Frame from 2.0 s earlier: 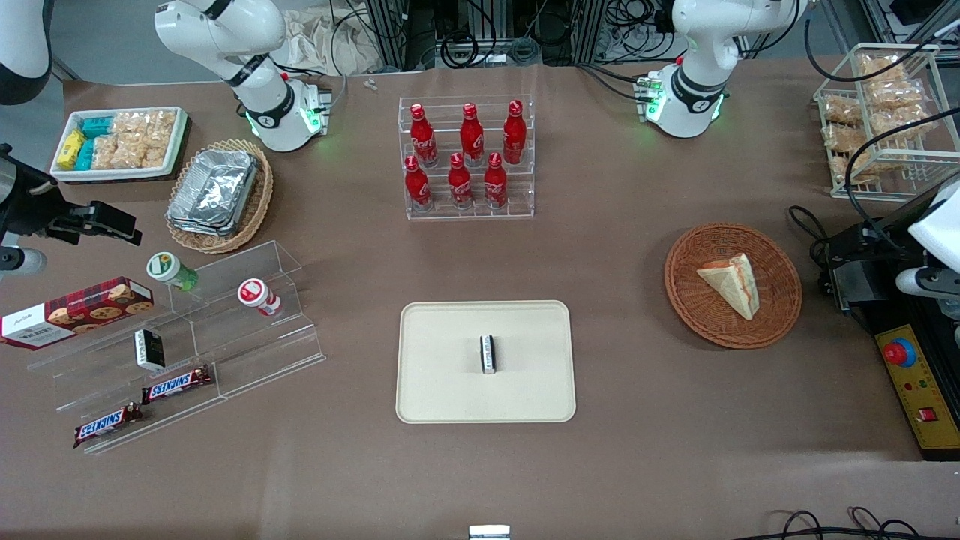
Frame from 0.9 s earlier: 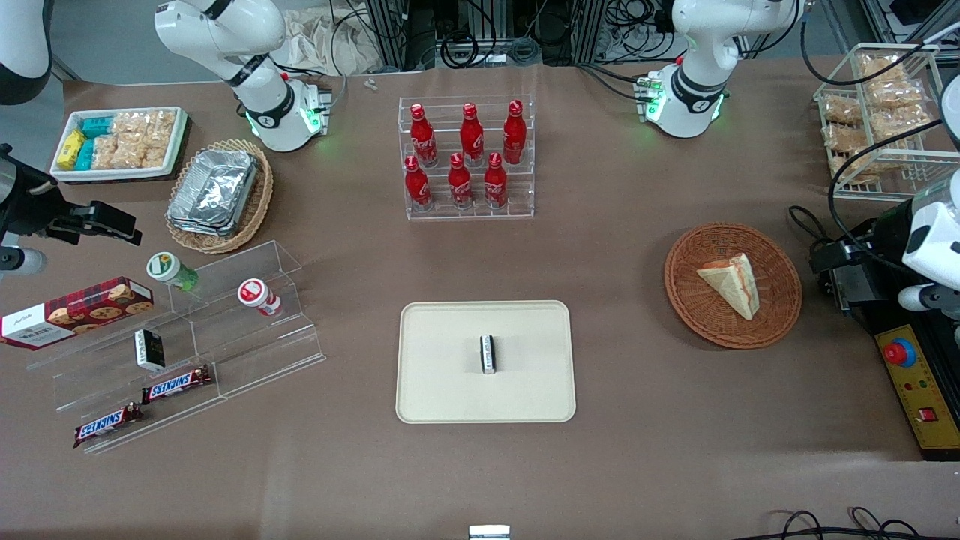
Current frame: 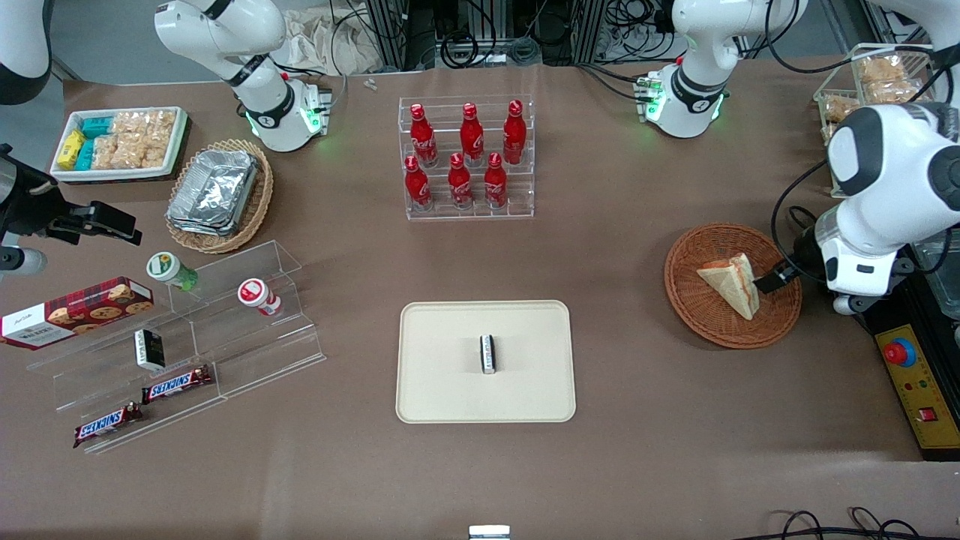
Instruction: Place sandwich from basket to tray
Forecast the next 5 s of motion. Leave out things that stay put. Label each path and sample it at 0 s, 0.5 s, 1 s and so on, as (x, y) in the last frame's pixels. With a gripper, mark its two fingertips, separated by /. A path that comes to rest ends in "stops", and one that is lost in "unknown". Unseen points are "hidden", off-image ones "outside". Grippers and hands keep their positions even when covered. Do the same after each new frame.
wrapped triangular sandwich: (732, 283) (732, 283) (732, 283) (732, 283) (732, 284) (739, 288) (763, 290) (787, 293) (805, 301) (831, 298) (854, 291)
gripper: (759, 287)/(793, 260) (735, 302)/(757, 270) (733, 301)/(753, 269) (729, 298)/(748, 267) (721, 295)/(738, 267) (724, 293)/(731, 281) (754, 287)/(759, 280) (784, 291)/(790, 283) (791, 297)/(798, 290) (813, 301)/(821, 293) (844, 289)/(853, 282)

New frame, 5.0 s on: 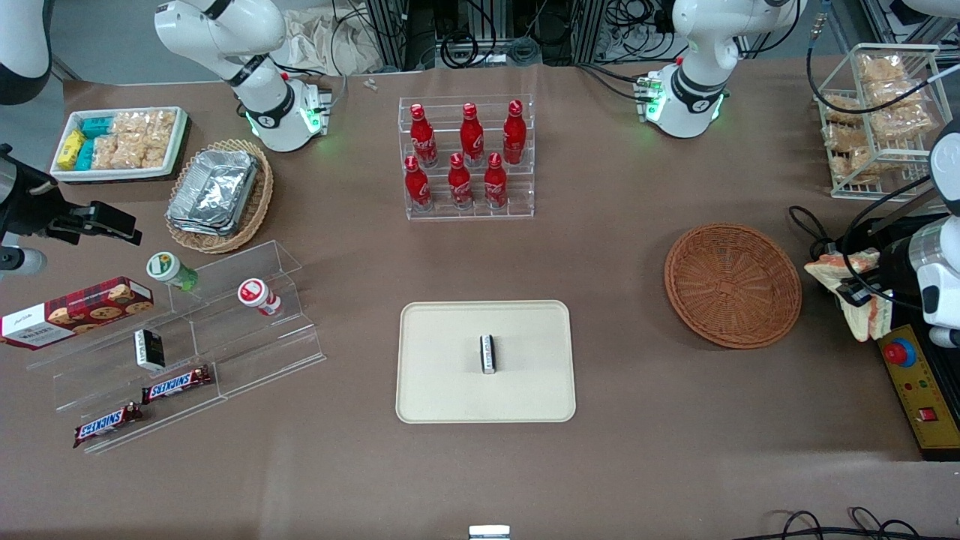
wrapped triangular sandwich: (854, 291) (858, 287) (859, 285) (865, 279) (871, 278) (871, 278) (872, 278) (870, 278) (867, 279) (812, 277) (681, 275)
gripper: (844, 289)/(853, 282) (847, 285)/(856, 277) (848, 284)/(858, 277) (856, 276)/(866, 269) (861, 275)/(870, 268) (860, 275)/(870, 268) (862, 275)/(871, 267) (861, 275)/(871, 267) (858, 275)/(867, 268) (816, 274)/(826, 268) (676, 264)/(687, 260)

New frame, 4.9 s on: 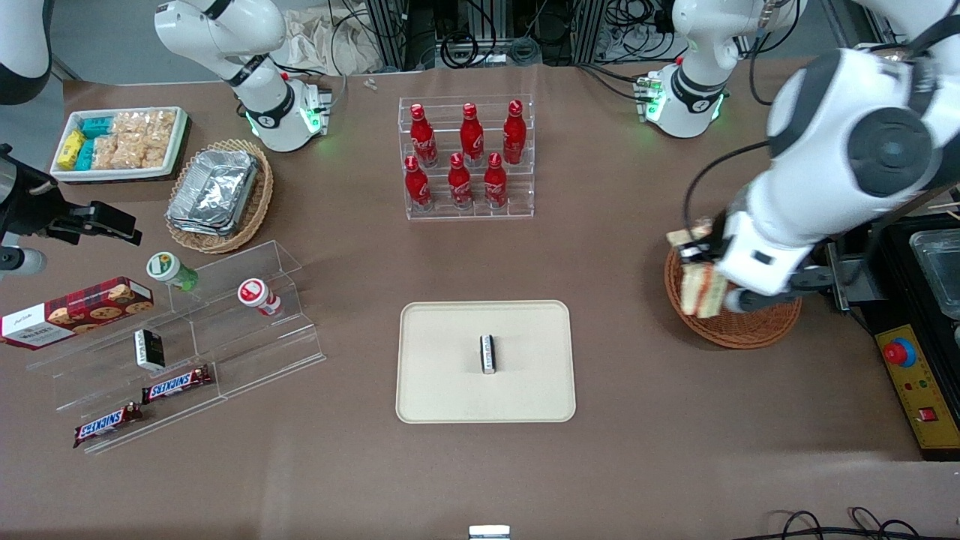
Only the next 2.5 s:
wrapped triangular sandwich: (699, 270) (576, 304) hidden hidden hidden (554, 361)
gripper: (696, 262)/(707, 258) (570, 285)/(581, 284) (553, 315)/(562, 314) (552, 331)/(561, 330) (550, 345)/(563, 344) (547, 349)/(588, 342)

